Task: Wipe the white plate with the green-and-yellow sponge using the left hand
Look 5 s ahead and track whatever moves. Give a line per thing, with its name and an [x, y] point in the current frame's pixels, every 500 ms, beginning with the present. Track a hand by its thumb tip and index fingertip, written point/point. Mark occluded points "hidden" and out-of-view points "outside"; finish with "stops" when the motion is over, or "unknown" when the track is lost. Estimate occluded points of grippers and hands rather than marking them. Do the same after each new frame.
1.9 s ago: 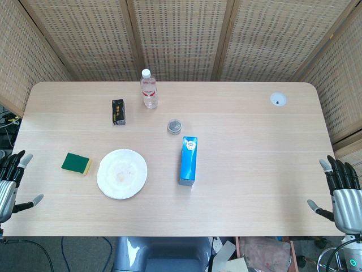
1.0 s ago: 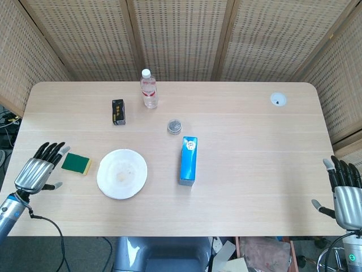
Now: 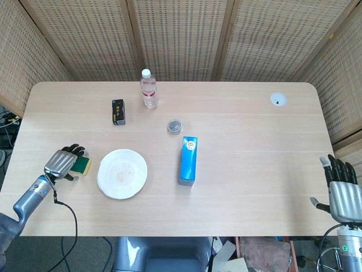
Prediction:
green-and-yellow sponge: [76, 164] [76, 164] [77, 165] [85, 157] [111, 165] [118, 172] [120, 177] [122, 175] [122, 174] [123, 179] [121, 174]
left hand: [78, 178]/[88, 154] [78, 176]/[86, 155] [79, 175]/[86, 155] [88, 166]/[92, 148] [110, 174]/[113, 156] [117, 179]/[119, 163] [122, 184]/[123, 168] [125, 182]/[126, 169] [125, 182]/[126, 170] [125, 188]/[128, 176] [123, 182]/[126, 171]

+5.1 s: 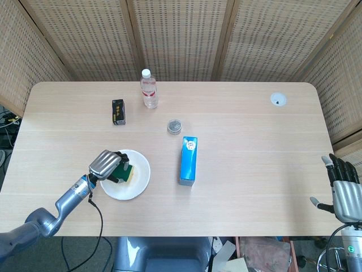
green-and-yellow sponge: [120, 172] [117, 172] [121, 177] [126, 171] [127, 172] [132, 175] [139, 171] [143, 176] [130, 170] [100, 156] [82, 156]
white plate: [125, 175] [125, 175] [126, 175] [130, 175] [130, 175] [131, 175] [133, 175] stops
left hand: [123, 181]/[125, 169] [118, 181]/[121, 171] [123, 186]/[127, 175] [128, 180]/[130, 169] [132, 180]/[131, 170] [136, 183]/[136, 173] [144, 180]/[143, 169] [147, 184]/[146, 174] [136, 179]/[134, 169] [107, 164]/[104, 155] [86, 165]/[88, 141]

